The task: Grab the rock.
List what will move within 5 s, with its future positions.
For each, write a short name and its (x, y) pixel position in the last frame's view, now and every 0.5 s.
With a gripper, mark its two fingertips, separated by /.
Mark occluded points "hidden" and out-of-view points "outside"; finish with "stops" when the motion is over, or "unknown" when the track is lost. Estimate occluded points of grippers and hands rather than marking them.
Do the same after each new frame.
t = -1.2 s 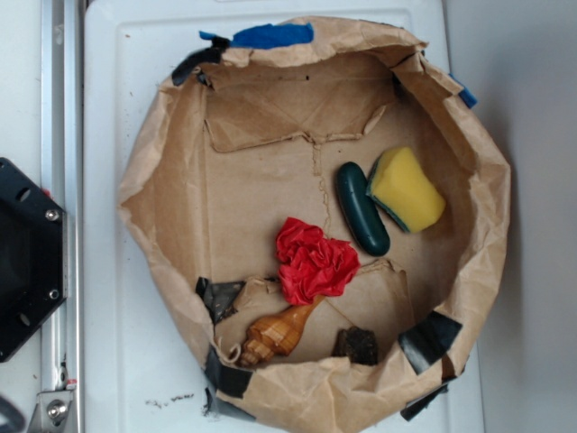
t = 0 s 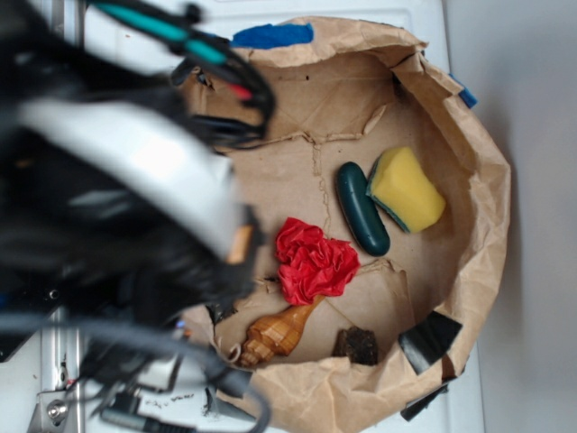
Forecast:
dark brown rock: (356, 347) (356, 347) (356, 347) (356, 347) (356, 347) (356, 347) (356, 347) hidden hidden hidden (348, 262)
dark green toy cucumber: (362, 208) (362, 208) hidden hidden hidden hidden hidden hidden (364, 209) (372, 203) (380, 196)
yellow and green sponge: (405, 189) (405, 189) hidden hidden hidden hidden (404, 189) (404, 188) (401, 189) (407, 182) (412, 175)
crumpled red paper: (314, 262) (314, 262) (314, 262) (314, 262) (314, 262) (314, 262) (312, 262) (307, 263) (299, 263) (298, 239) (296, 215)
orange spiral seashell: (277, 334) (277, 334) (277, 334) (277, 334) (277, 334) (277, 334) (277, 334) hidden hidden hidden (247, 333)
robot's right gripper: (212, 220)/(181, 346) (296, 234)/(217, 323) (367, 268)/(267, 378) (400, 222)/(323, 308) (401, 221)/(325, 307) (375, 245)/(301, 304) (375, 272)/(305, 323) (376, 326)/(305, 372) (380, 346)/(314, 389) (377, 360)/(319, 395) (368, 249)/(317, 298)

